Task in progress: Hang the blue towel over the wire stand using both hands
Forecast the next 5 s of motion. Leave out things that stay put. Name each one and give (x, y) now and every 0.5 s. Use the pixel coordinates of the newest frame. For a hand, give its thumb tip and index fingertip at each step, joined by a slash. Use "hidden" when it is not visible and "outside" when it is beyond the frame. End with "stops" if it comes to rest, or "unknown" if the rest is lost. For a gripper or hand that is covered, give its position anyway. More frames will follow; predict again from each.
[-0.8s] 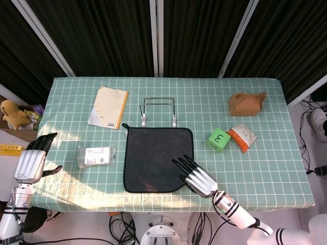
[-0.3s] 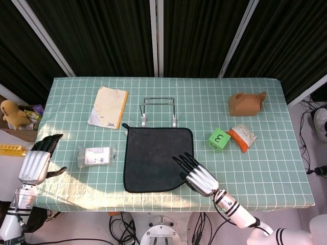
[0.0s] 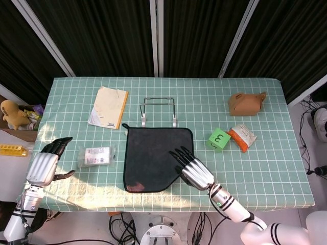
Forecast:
blue and dark grey towel: (157, 158) (151, 152) (150, 147) (149, 144) (148, 144) (150, 141) (154, 140) (158, 137) (157, 122) (152, 105) (151, 101)
left robot hand: (75, 171)/(72, 138) (102, 177)/(107, 146) (118, 178)/(121, 153) (126, 177)/(128, 158) (120, 174)/(121, 161) (114, 167)/(114, 157) (114, 158)/(115, 150) (119, 146)/(121, 137) (120, 121)/(122, 110) (118, 93)/(119, 83) (118, 86)/(119, 76)
right robot hand: (179, 175)/(176, 168) (162, 145)/(159, 138) (156, 133)/(153, 127) (152, 126)/(150, 119) (154, 125)/(152, 119) (169, 131)/(166, 124) (188, 138)/(185, 130) (197, 138)/(194, 127) (192, 117)/(188, 106) (187, 95)/(185, 84) (183, 87)/(182, 77)

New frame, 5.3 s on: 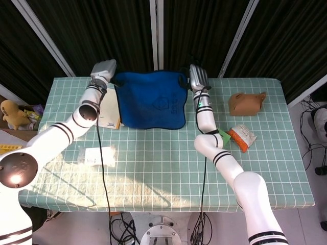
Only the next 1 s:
blue and dark grey towel: (152, 100) (153, 115) (153, 115)
left robot hand: (119, 84)/(120, 76) (124, 75)/(114, 45) (104, 97)/(88, 63)
right robot hand: (180, 84)/(181, 75) (170, 81)/(184, 50) (193, 116)/(197, 81)

